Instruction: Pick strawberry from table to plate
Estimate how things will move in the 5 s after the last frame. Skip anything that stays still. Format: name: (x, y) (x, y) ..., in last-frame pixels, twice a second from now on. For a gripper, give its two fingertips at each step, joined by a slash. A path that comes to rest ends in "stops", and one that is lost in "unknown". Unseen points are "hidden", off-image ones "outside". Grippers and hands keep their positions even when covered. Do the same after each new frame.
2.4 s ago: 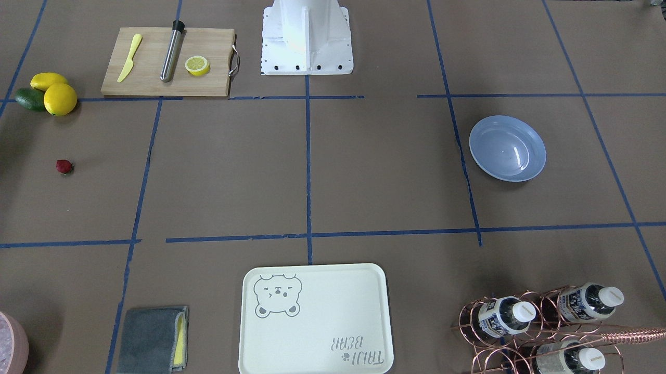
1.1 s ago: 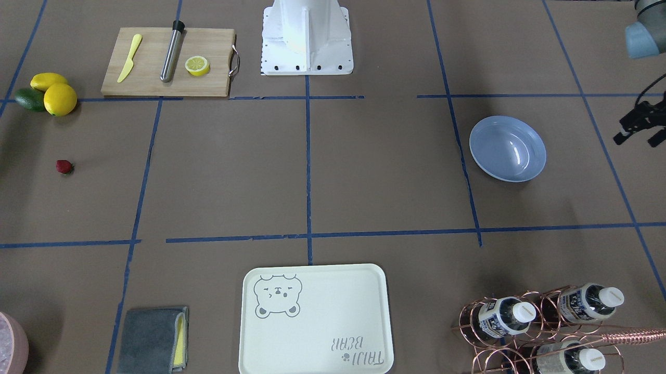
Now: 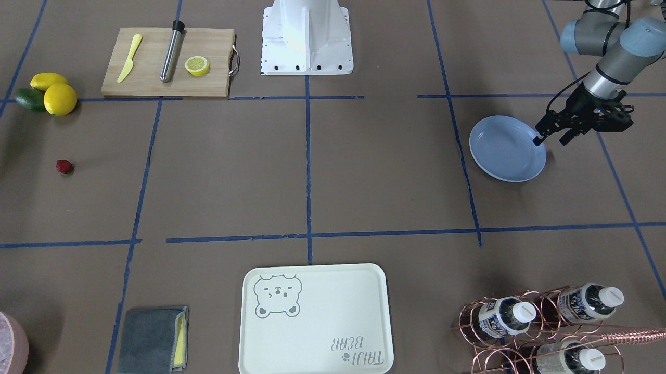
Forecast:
blue plate: (507, 149) (507, 149) (507, 147) (499, 152) (481, 163) (462, 174) (397, 168) (327, 159) (318, 158) stops
robot's left gripper: (561, 144)/(535, 144) (550, 146)/(532, 146) (540, 149)/(534, 149) (533, 149)/(531, 149) (530, 141)/(529, 141) (507, 163)/(505, 163) (423, 158)/(422, 158) (360, 144)/(359, 144) (349, 142)/(347, 142) (364, 137)/(341, 141) (384, 143)/(352, 147)
robot's right gripper: outside outside outside outside outside outside outside (24, 168)/outside (41, 166)/outside (48, 163)/(7, 162) (62, 160)/(22, 159)

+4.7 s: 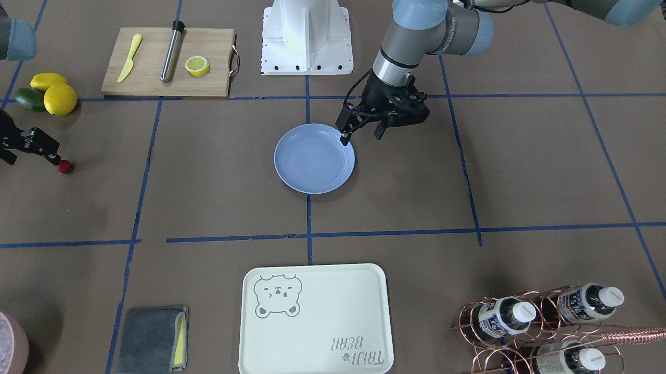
red strawberry: (65, 166) (65, 166) (65, 166) (65, 166) (65, 166) (65, 166) (65, 166) (82, 166) (169, 169) (255, 172) hidden
robot's left gripper: (375, 138)/(344, 142) (385, 143)/(353, 148) (387, 143)/(354, 148) (387, 143)/(355, 148) (387, 143)/(355, 148) (387, 143)/(355, 148) (388, 143)/(356, 148) (416, 151)/(380, 155) (464, 167)/(423, 166) (514, 179)/(470, 177) (523, 183)/(479, 182)
robot's right gripper: (53, 162)/(12, 161) (69, 163)/(28, 163) (74, 170)/(36, 172) (77, 166)/(42, 168) (76, 164)/(47, 166) (69, 167)/(55, 168) (69, 167)/(56, 168) (107, 166)/(92, 168) (208, 168)/(194, 168) (279, 175)/(265, 175) (302, 171)/(289, 170)

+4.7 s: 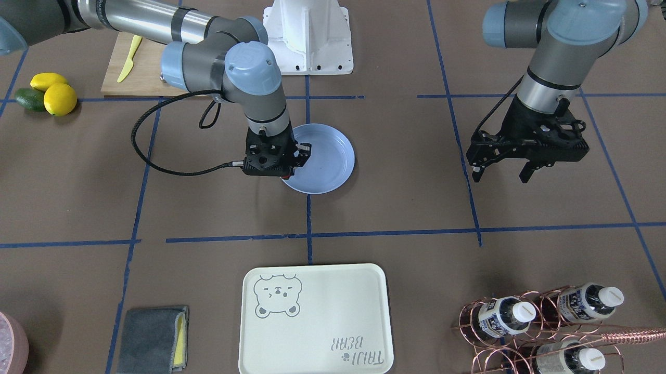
red strawberry: (286, 173) hidden hidden hidden hidden (312, 157) stops
robot's left gripper: (519, 181)/(475, 179) (524, 183)/(479, 182) (524, 183)/(480, 182) (524, 183)/(480, 182) (524, 183)/(480, 182) (525, 183)/(481, 182) (532, 185)/(487, 184) (589, 192)/(540, 186) outside/(665, 190) outside outside
robot's right gripper: (290, 175)/(277, 174) (307, 169)/(294, 169) (314, 165)/(301, 164) (316, 161)/(304, 160) (316, 159)/(304, 158) (329, 157)/(302, 156) (319, 156)/(280, 154) (215, 164)/(166, 165) (48, 174)/outside outside outside

